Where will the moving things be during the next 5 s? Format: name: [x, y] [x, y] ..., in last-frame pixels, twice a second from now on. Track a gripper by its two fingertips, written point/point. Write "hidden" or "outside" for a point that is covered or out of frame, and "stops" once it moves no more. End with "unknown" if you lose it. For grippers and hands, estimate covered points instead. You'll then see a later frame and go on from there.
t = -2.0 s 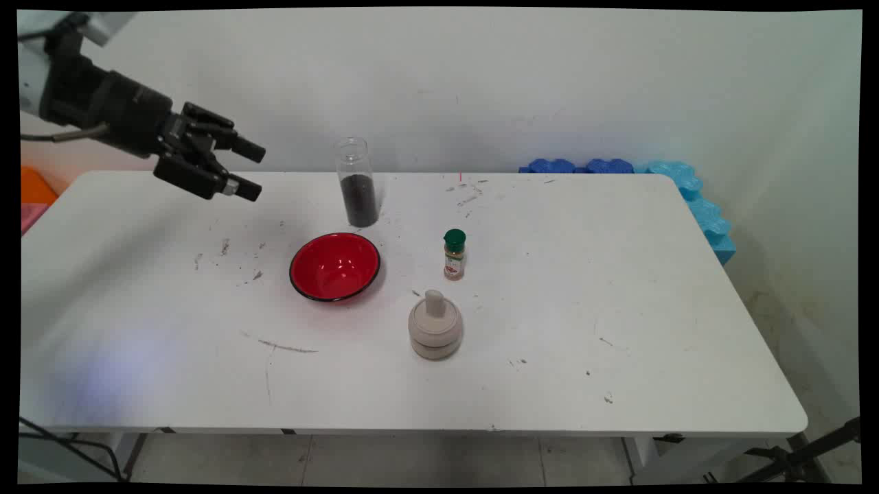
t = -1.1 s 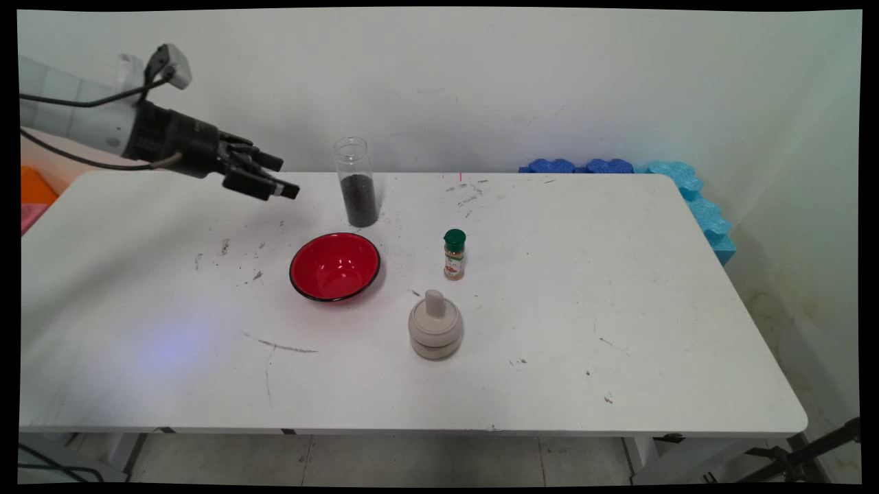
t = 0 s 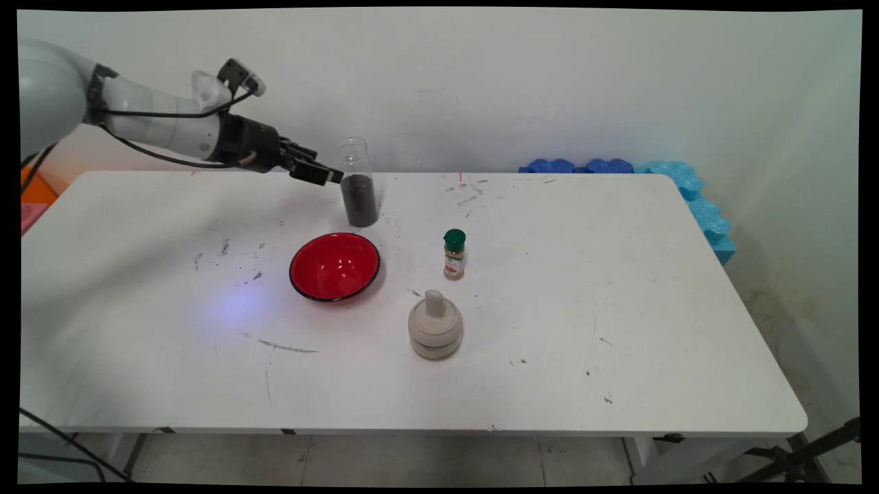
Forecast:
clear bottle with dark grains: [357, 182] [357, 182] [357, 182] [357, 182] [358, 181] [353, 171] [341, 139] [326, 107] [296, 114] [272, 155] [286, 194]
black robot gripper: [341, 177]/[316, 155] [352, 177]/[328, 155] [360, 178]/[340, 157] [365, 178]/[348, 159] [367, 176]/[353, 158] [360, 164]/[345, 146] [348, 131]/[333, 113] [327, 96]/[314, 75] [294, 102]/[291, 77] [263, 144]/[272, 115] [280, 187]/[286, 156]

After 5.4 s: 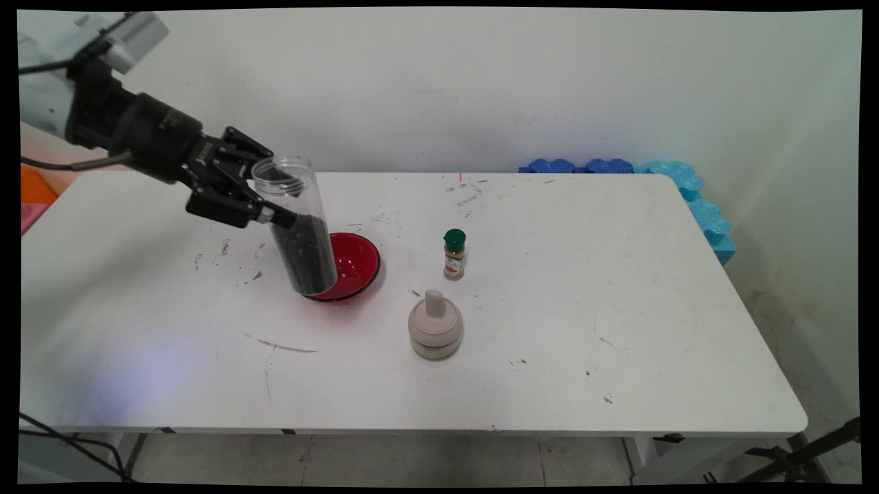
clear bottle with dark grains: [298, 225] [311, 258] [316, 267] [316, 268] [314, 264] [312, 260] [309, 258] [311, 254] [318, 250] [324, 245] [329, 240]
black robot gripper: [293, 221]/[298, 188] [308, 248]/[314, 217] [317, 250]/[317, 229] [319, 244]/[314, 235] [318, 233]/[305, 237] [315, 225]/[296, 241] [312, 219]/[287, 246] [313, 214]/[286, 248] [317, 210]/[291, 248] [322, 205]/[296, 248] [326, 202]/[301, 246]

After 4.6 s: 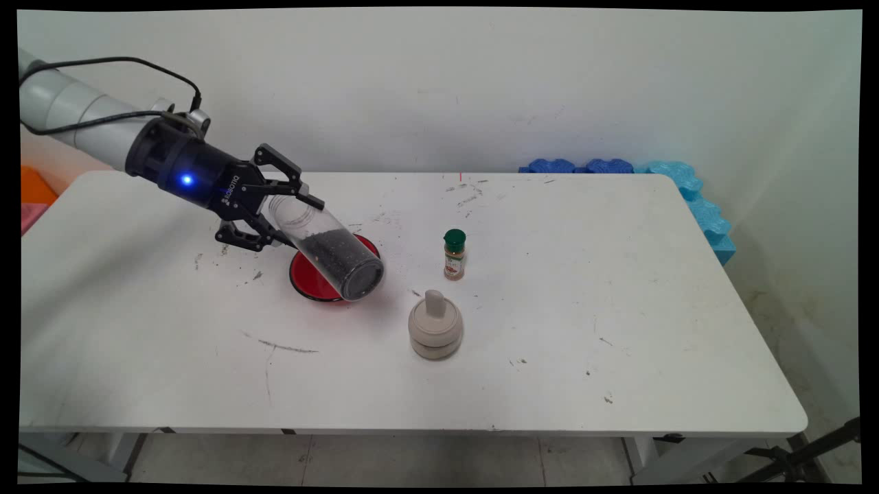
clear bottle with dark grains: [325, 244] [330, 238] [335, 235] [343, 230] [350, 225] [356, 220] [363, 212] [365, 206] stops
black robot gripper: [323, 204]/[297, 248] [327, 201]/[303, 245] [331, 198]/[308, 243] [337, 195]/[316, 241] [343, 193]/[324, 240] [347, 189]/[330, 237] [353, 182]/[337, 230] [356, 177]/[341, 226] stops

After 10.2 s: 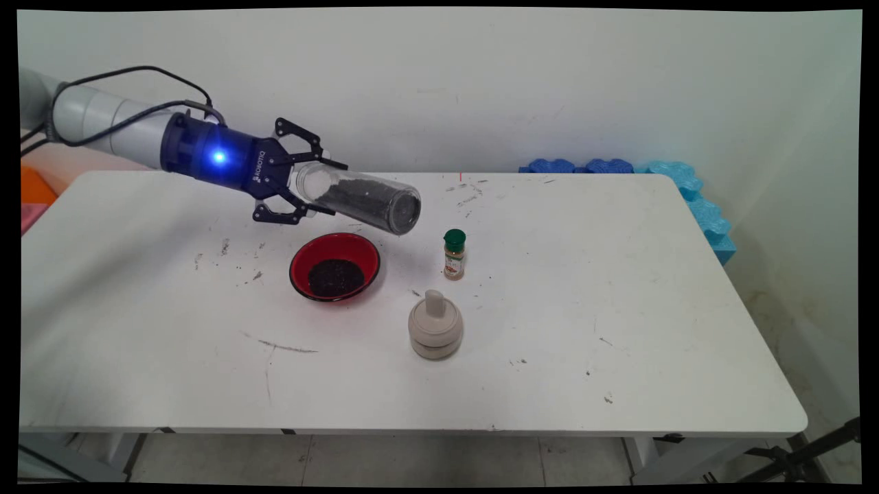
clear bottle with dark grains: [357, 196] [345, 194] [334, 191] [328, 185] [325, 181] [323, 177] [322, 174] [321, 173] [320, 173] [320, 172] [327, 168]
black robot gripper: [347, 167]/[334, 213] [337, 159]/[320, 202] [327, 151]/[307, 191] [322, 145]/[304, 174] [321, 144]/[307, 162] [320, 145]/[311, 151] [320, 150]/[316, 142] [318, 159]/[319, 137] [317, 166]/[322, 137] [317, 170]/[323, 137] [324, 168]/[329, 134]

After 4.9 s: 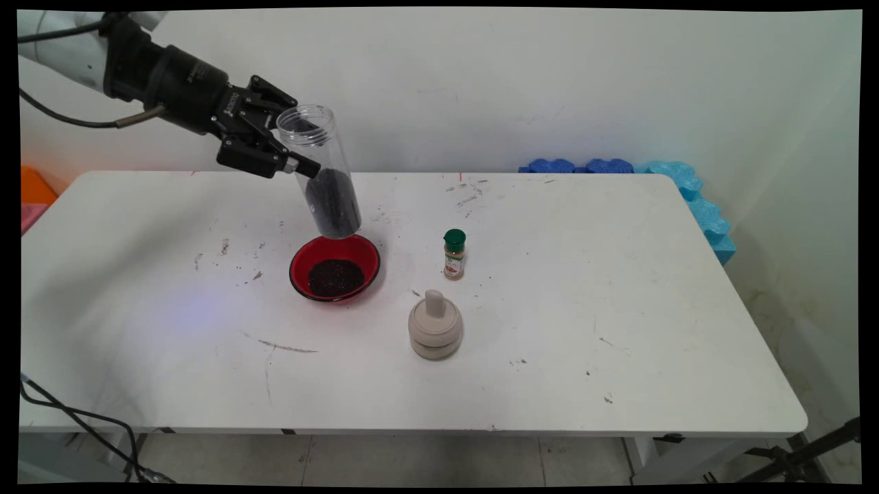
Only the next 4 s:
clear bottle with dark grains: [321, 172] [341, 159] [360, 147] [380, 148] [393, 157] [396, 167] [395, 175] [392, 181] [389, 184]
black robot gripper: [319, 172]/[324, 137] [341, 157]/[343, 126] [362, 143]/[362, 115] [385, 144]/[379, 119] [400, 153]/[391, 129] [405, 162]/[395, 139] [403, 169]/[392, 147] [400, 174]/[389, 153] [397, 178]/[386, 157]

